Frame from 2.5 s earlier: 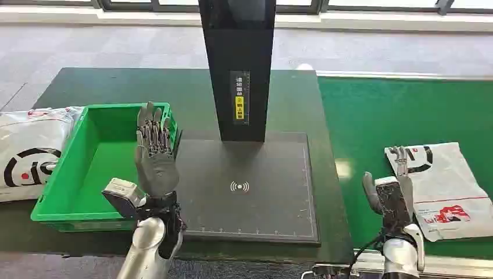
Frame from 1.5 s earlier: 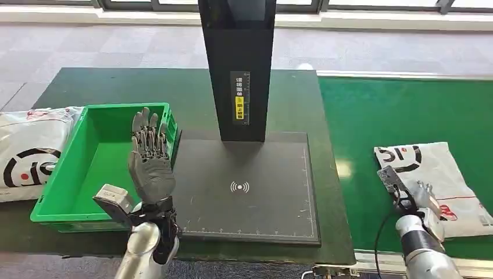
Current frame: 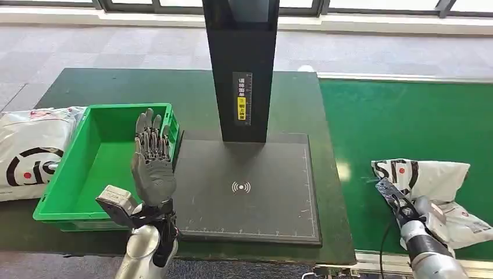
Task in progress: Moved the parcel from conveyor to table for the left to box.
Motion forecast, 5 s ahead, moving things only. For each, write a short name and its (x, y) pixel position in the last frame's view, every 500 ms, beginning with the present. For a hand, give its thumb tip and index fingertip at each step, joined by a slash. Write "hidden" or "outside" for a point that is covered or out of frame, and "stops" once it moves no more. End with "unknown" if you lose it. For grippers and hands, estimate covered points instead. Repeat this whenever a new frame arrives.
white plastic parcel with black logo: (431, 200) (407, 185) (383, 171) (359, 156) (323, 160) (286, 164) (270, 172) (270, 172) (271, 170) (272, 168) (272, 163)
left robot hand: (137, 153)/(142, 114) (132, 157)/(137, 117) (128, 161)/(131, 120) (123, 164)/(126, 123) (124, 161)/(128, 120) (125, 159)/(129, 117) (135, 143)/(141, 104) (140, 141)/(146, 103) (144, 142)/(150, 103) (144, 143)/(149, 107) (145, 143)/(147, 108)
right robot hand: (402, 193)/(420, 197) (385, 182)/(402, 184) (368, 172)/(384, 171) (350, 162)/(366, 158) (321, 170)/(335, 164) (291, 179)/(305, 170) (276, 191)/(287, 183) (270, 187)/(280, 179) (269, 183)/(282, 175) (266, 181)/(281, 169) (267, 178)/(279, 155)

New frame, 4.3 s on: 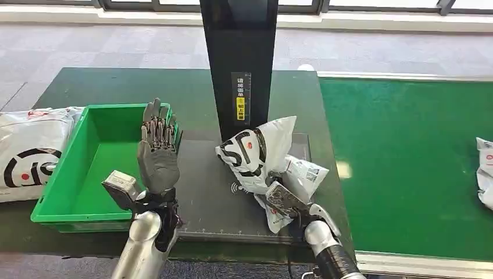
white plastic parcel with black logo: (270, 170) (276, 165) (266, 161) (250, 174) (232, 191) (231, 192) (231, 193) (232, 197) (233, 200) (232, 203) (226, 205)
white plastic parcel with black logo: (489, 175) (488, 176) (486, 178) (485, 179) (483, 180) (480, 181) (476, 182) (472, 182) (467, 183) (462, 183) (457, 183)
left robot hand: (143, 142)/(149, 104) (145, 145)/(148, 110) (145, 139)/(147, 106) (141, 138)/(142, 103) (136, 138)/(137, 100) (197, 175)/(195, 134) (235, 199)/(231, 159) (238, 202)/(235, 171) (241, 205)/(238, 182) (235, 198)/(232, 181) (216, 175)/(211, 162)
right robot hand: (268, 180)/(281, 173) (262, 183)/(280, 163) (273, 170)/(276, 145) (285, 169)/(280, 135) (297, 171)/(286, 126) (338, 177)/(329, 114) (366, 183)/(357, 107) (373, 188)/(362, 107) (379, 192)/(367, 108) (385, 196)/(373, 108) (389, 197)/(380, 107)

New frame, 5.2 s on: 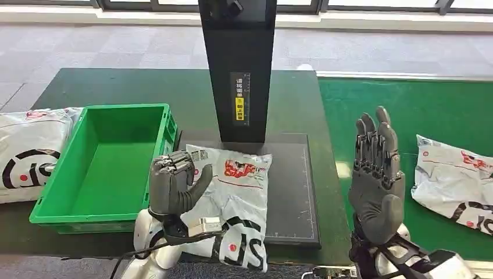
white plastic parcel with black logo: (224, 206) (224, 207) (224, 207) (224, 207) (224, 207) (224, 197) (222, 204) (226, 206) (234, 194) (232, 185) (210, 163)
white plastic parcel with black logo: (454, 183) (449, 183) (443, 183) (438, 183) (431, 183) (425, 184) (419, 185) (414, 184) (407, 183) (401, 182) (395, 182)
left robot hand: (209, 166)/(203, 154) (130, 147)/(119, 160) (190, 151)/(186, 129) (223, 190)/(220, 149) (221, 202)/(226, 163) (223, 200)/(229, 165) (223, 198)/(223, 178) (227, 197)/(225, 178) (233, 189)/(226, 168) (230, 182)/(219, 164) (204, 163)/(190, 148)
right robot hand: (391, 197)/(382, 107) (391, 193)/(381, 105) (388, 194)/(380, 108) (386, 197)/(376, 110) (386, 198)/(377, 112) (381, 192)/(371, 106) (381, 191)/(372, 107) (374, 194)/(367, 110) (367, 198)/(357, 113) (365, 201)/(355, 116) (367, 202)/(356, 117)

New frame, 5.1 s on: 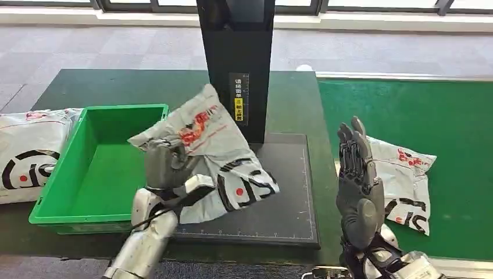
white plastic parcel with black logo: (204, 158) (60, 118) (69, 126) (85, 125) (98, 111) (96, 113) (104, 133) (109, 146) stops
white plastic parcel with black logo: (394, 182) (389, 182) (386, 181) (383, 180) (381, 178) (379, 175) (378, 173) (376, 170) (373, 168) stops
left robot hand: (198, 158)/(183, 145) (31, 127)/(15, 119) (49, 131)/(36, 119) (69, 131)/(46, 105) (80, 119)/(39, 79) (73, 105)/(30, 75) (60, 101)/(18, 80) (56, 110)/(23, 90) (68, 139)/(51, 108) (89, 146)/(86, 107) (114, 158)/(120, 113)
right robot hand: (367, 202)/(356, 117) (365, 197)/(350, 112) (361, 193)/(345, 109) (358, 191)/(344, 109) (357, 194)/(346, 112) (355, 194)/(345, 115) (353, 191)/(342, 112) (348, 182)/(343, 112) (337, 164)/(351, 115) (345, 166)/(374, 134) (360, 176)/(387, 154)

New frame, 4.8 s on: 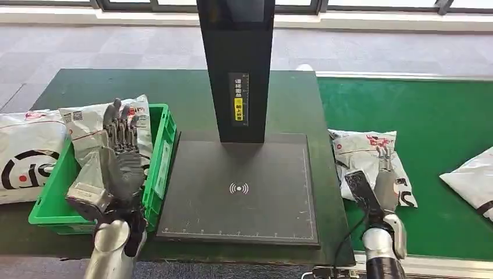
white plastic parcel with black logo: (371, 168) (371, 168) (371, 166) (373, 165) (375, 163) (377, 162) (347, 149) (303, 147) (278, 152) (274, 154) (250, 165)
white plastic parcel with black logo: (484, 186) (481, 187) (478, 187) (473, 187) (469, 188) (464, 188) (458, 188) (453, 188) (447, 188) (441, 188) (436, 188)
left robot hand: (105, 149)/(109, 106) (128, 172)/(138, 123) (132, 166)/(143, 117) (134, 172)/(143, 124) (135, 179)/(144, 132) (136, 186)/(144, 139) (138, 184)/(146, 136) (143, 173)/(152, 126) (147, 166)/(157, 120) (149, 164)/(159, 119) (155, 158)/(166, 114)
right robot hand: (354, 175)/(384, 145) (367, 178)/(391, 168) (351, 162)/(372, 155) (353, 164)/(372, 158) (355, 167)/(373, 161) (357, 170)/(373, 164) (329, 166)/(346, 160) (286, 172)/(304, 161) (263, 178)/(281, 165) (259, 181)/(277, 167) (241, 194)/(258, 180)

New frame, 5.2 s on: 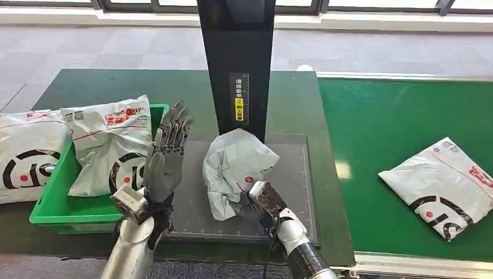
white plastic parcel with black logo: (236, 171) (227, 175) (238, 166) (248, 157) (254, 154) (252, 160) (242, 161) (234, 162) (242, 157) (264, 151) (288, 148)
white plastic parcel with black logo: (434, 187) (429, 187) (425, 187) (420, 187) (415, 186) (410, 186) (405, 186) (399, 185) (395, 185) (390, 184) (386, 183)
left robot hand: (158, 154)/(170, 112) (160, 150)/(173, 108) (159, 154)/(172, 111) (157, 158)/(170, 114) (157, 161)/(170, 116) (158, 163)/(172, 119) (158, 168)/(172, 123) (158, 168)/(172, 123) (155, 170)/(168, 124) (154, 172)/(166, 126) (154, 173)/(167, 127)
right robot hand: (230, 203)/(246, 187) (230, 200)/(243, 183) (246, 197)/(260, 180) (262, 194)/(277, 176) (269, 191)/(284, 173) (263, 188)/(276, 170) (249, 187)/(263, 171) (244, 188)/(258, 172) (248, 184)/(262, 169) (255, 179)/(271, 165) (261, 174)/(279, 164)

